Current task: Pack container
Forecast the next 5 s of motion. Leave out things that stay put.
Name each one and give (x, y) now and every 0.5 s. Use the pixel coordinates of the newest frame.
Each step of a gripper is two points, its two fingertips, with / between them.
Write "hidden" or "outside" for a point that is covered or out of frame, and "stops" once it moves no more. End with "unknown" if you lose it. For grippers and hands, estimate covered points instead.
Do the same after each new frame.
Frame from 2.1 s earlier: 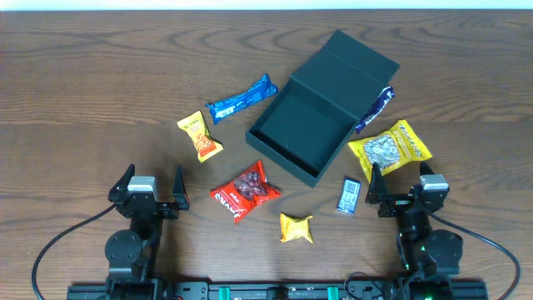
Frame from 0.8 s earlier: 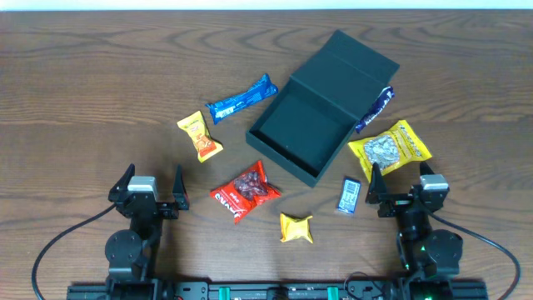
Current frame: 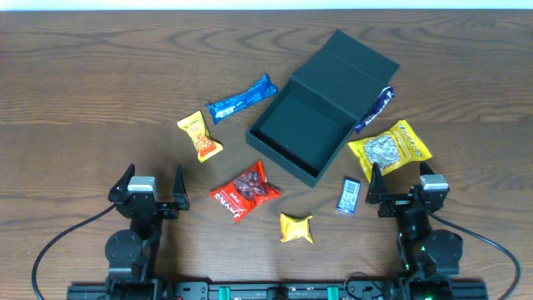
robot's right gripper: (376, 165)/(421, 163) (371, 167)/(416, 161) (382, 171)/(432, 162) (359, 172)/(401, 175) (365, 141)/(395, 170) (386, 141)/(407, 178) (387, 138)/(406, 172) (384, 133)/(401, 167) (380, 133)/(397, 167) (385, 140)/(393, 158) (389, 148)/(396, 161)

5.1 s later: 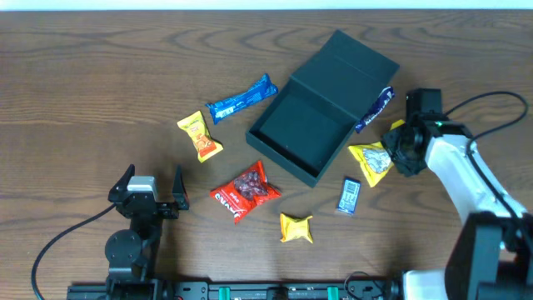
large yellow candy bag: (389, 152) (389, 151) (386, 150) (387, 153) (372, 146) (353, 136) (321, 126) (314, 136) stops
robot's right gripper: (391, 147)/(399, 160) (389, 145)/(402, 164) (384, 150)/(387, 154) (385, 153)/(387, 156) (374, 158)/(375, 159) (355, 134)/(356, 135) (321, 127)/(322, 128) (312, 136)/(315, 138) (314, 135)/(316, 137) (315, 141)/(315, 141) (310, 150)/(310, 150)

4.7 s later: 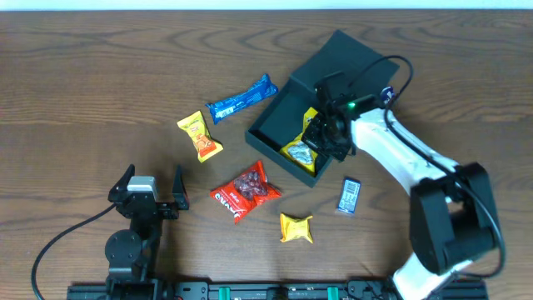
large yellow candy bag: (313, 139) (310, 137) (308, 136) (306, 135) (305, 134) (302, 132) (299, 130) (297, 129) (298, 130) (301, 133) (310, 138)
robot's right gripper: (313, 148)/(313, 148) (310, 145)/(310, 145) (308, 143)/(308, 143) (299, 149)/(299, 149) (306, 142)/(306, 142) (298, 136)/(298, 136) (302, 128)/(302, 128) (303, 136)/(303, 136) (298, 122)/(298, 122) (293, 132)/(293, 132) (306, 138)/(306, 138)

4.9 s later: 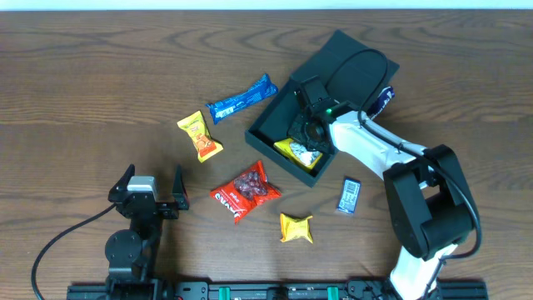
red candy bag: (245, 192) (245, 192) (245, 192) (245, 192) (245, 192) (245, 192) (245, 192) (244, 191) (237, 185) (230, 180) (220, 163)
robot's right gripper: (303, 137)/(303, 137) (303, 127)/(303, 127) (277, 133)/(311, 157) (227, 197)/(265, 181) (271, 215)/(254, 174) (261, 195)/(237, 167) (257, 204)/(234, 179) (253, 201)/(233, 179) (248, 194)/(239, 183) (237, 184)/(232, 175) (224, 167)/(223, 158)

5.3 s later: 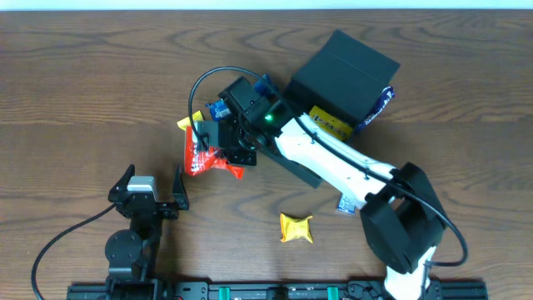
red candy bag: (214, 152) (221, 121) (248, 92) (282, 98) (293, 116) (290, 120) (288, 124) (286, 124) (284, 121) stops
robot's right gripper: (219, 155)/(219, 147) (227, 124)/(230, 118) (252, 94)/(259, 91) (285, 99)/(293, 101) (296, 117)/(304, 121) (291, 121)/(291, 121) (289, 131)/(289, 131) (289, 130)/(289, 130) (288, 126)/(288, 126) (276, 123)/(276, 123) (276, 118)/(276, 118)

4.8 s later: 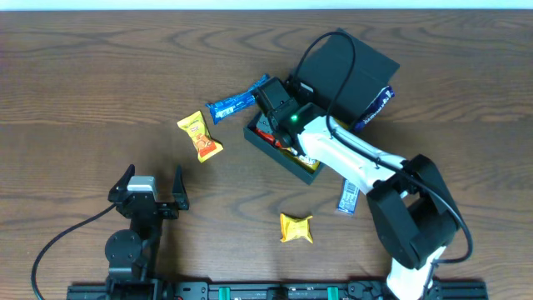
robot's right gripper: (276, 120)/(276, 120) (280, 127)/(280, 127) (290, 121)/(290, 121) (324, 159)/(324, 159) (336, 209)/(360, 222) (333, 195)/(357, 209) (335, 190)/(359, 204) (335, 192)/(358, 205) (342, 193)/(354, 199) (342, 193)/(354, 199) (338, 189)/(350, 195)

